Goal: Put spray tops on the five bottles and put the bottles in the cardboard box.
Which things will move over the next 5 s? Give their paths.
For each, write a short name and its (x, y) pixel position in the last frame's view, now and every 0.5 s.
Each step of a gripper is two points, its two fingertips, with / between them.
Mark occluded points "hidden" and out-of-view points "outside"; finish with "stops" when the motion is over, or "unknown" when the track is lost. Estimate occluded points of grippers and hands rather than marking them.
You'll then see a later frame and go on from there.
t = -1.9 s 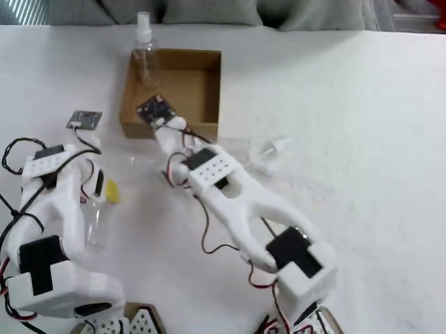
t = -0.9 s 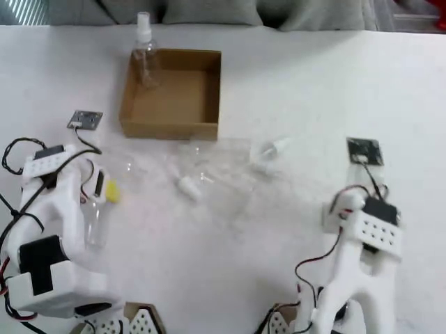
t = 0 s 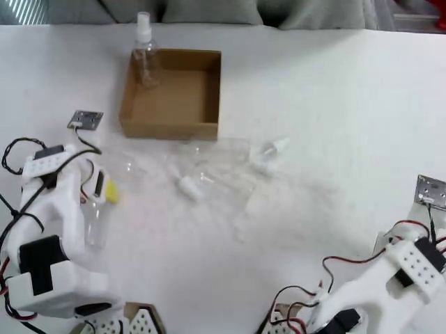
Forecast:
white spray top: hidden hidden hidden hidden hidden hidden hidden hidden (257, 118) (230, 135) (222, 147)
clear plastic bottle: (98, 220) (98, 220) (98, 220) (98, 220) (98, 220) (98, 220) (98, 220) (98, 221) (98, 222) (98, 208) (97, 177)
left gripper: (87, 203)/(115, 202) (87, 203)/(115, 203) (87, 203)/(116, 203) (87, 203)/(116, 203) (87, 203)/(116, 203) (87, 203)/(116, 203) (87, 204)/(116, 204) (88, 204)/(117, 205) (88, 205)/(117, 206) (86, 188)/(117, 188) (82, 158)/(118, 157)
right gripper: (389, 255)/(397, 263) (402, 251)/(410, 259) (411, 249)/(418, 256) (411, 249)/(418, 256) (409, 246)/(416, 253) (408, 239)/(416, 247) (371, 203)/(383, 209) (311, 146)/(328, 150) (244, 113)/(265, 113) (218, 133)/(238, 131) (210, 147)/(229, 144)

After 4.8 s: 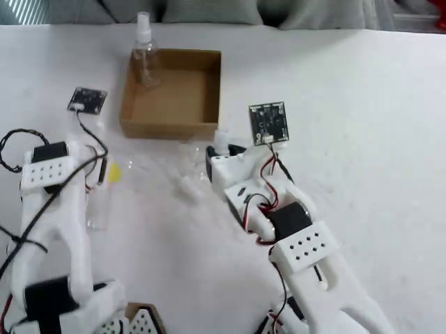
white spray top: (222, 147) (222, 146) (221, 145) (221, 144) (196, 124) (117, 85) (45, 29) (20, 40) (46, 37) (48, 42) (63, 54)
clear plastic bottle: (98, 197) (96, 146) (95, 135) (94, 134) (98, 141) (98, 142) (98, 143) hidden (98, 143) stops
left gripper: (84, 175)/(118, 175) (79, 131)/(118, 130) (77, 121)/(117, 119) (75, 120)/(116, 116) (79, 127)/(120, 122) (80, 128)/(121, 124) stops
right gripper: (210, 147)/(229, 145) (210, 146)/(229, 144) (210, 145)/(228, 144) (209, 144)/(228, 143) (182, 122)/(203, 116) (97, 83)/(124, 69) (20, 31)/(49, 10) (0, 47)/(23, 27) (24, 39)/(52, 24) (29, 45)/(54, 30) (45, 57)/(69, 44)

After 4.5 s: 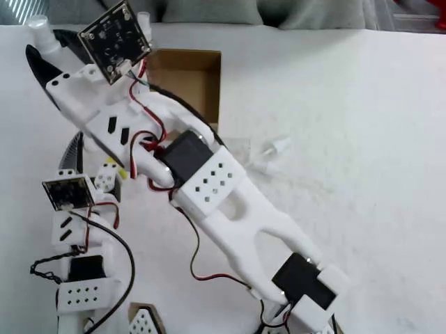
white spray top: (48, 42) (63, 54) (77, 66) (92, 78) (91, 94) (89, 110) (88, 124) (89, 129) (89, 128) stops
right gripper: (29, 45)/(54, 30) (45, 57)/(69, 44) (61, 68)/(83, 59) (77, 79)/(98, 73) (75, 94)/(96, 85) (73, 110)/(93, 98) (71, 123)/(92, 109) (71, 129)/(101, 107) (72, 125)/(109, 95) (133, 135)/(173, 110) (232, 160)/(276, 146)

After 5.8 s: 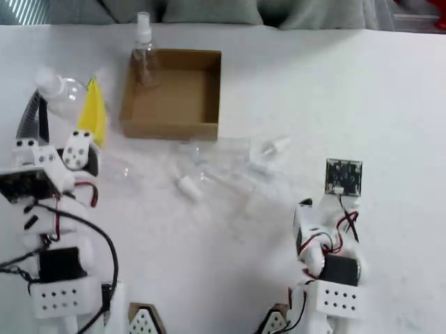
white spray top: (53, 86) (80, 25) (118, 34) (130, 43) (135, 52) (138, 55) (140, 57) (141, 58) (141, 53) (141, 48) (141, 44)
clear plastic bottle: (72, 106) (93, 56) (128, 63) (139, 71) (143, 79) (145, 82) (147, 83) (148, 83) (147, 79) (147, 75) (147, 72)
left gripper: (39, 88)/(94, 78) (71, 37)/(118, 32) (111, 42)/(146, 41) (123, 50)/(155, 50) (128, 59)/(159, 58) (131, 63)/(161, 61) (133, 64)/(163, 63) (134, 65)/(164, 64) (134, 62)/(164, 61) (133, 59)/(164, 58) (132, 57)/(164, 56)

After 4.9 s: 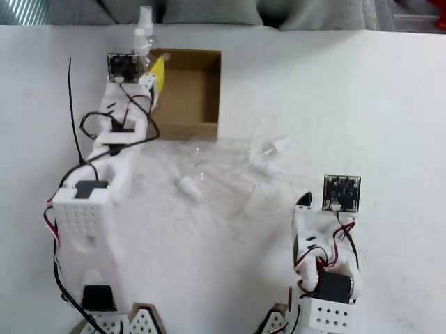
white spray top: (141, 44) (136, 59) (135, 64) stops
clear plastic bottle: (147, 72) (144, 84) (144, 89) stops
clear plastic bottle: (115, 168) (115, 168) (115, 168) (115, 168) (115, 168) (115, 168) (115, 168) (115, 168) (115, 168) (115, 168) (107, 184)
clear bottle with white spray top: (147, 47) (145, 53) stops
left gripper: (132, 57)/(164, 56) (129, 66)/(170, 69) (127, 70)/(171, 76) (124, 68)/(170, 74) (114, 74)/(160, 78) (99, 89)/(139, 94) (84, 107)/(117, 112) (68, 125)/(94, 129) (75, 121)/(98, 133) (74, 126)/(93, 141) (70, 141)/(87, 156)

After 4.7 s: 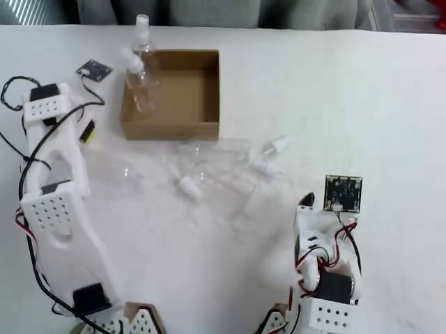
clear plastic bottle: (115, 168) (102, 195) (102, 192) (102, 192) (102, 192) (102, 192) (102, 192) (102, 192) (102, 192) (102, 190) (102, 188)
left gripper: (71, 131)/(88, 145) (70, 148)/(86, 163) (54, 137)/(70, 154) (50, 152)/(66, 176) (85, 184)/(100, 224) (95, 179)/(104, 222) (103, 174)/(109, 213) (113, 171)/(119, 210) (109, 168)/(115, 205) (111, 173)/(116, 209) (112, 175)/(118, 209)
right gripper: (312, 193)/(338, 196) (311, 195)/(333, 197) (311, 195)/(333, 197) (311, 195)/(333, 197) (311, 196)/(333, 197) (311, 196)/(333, 197) (311, 196)/(333, 197) (311, 202)/(329, 202) stops

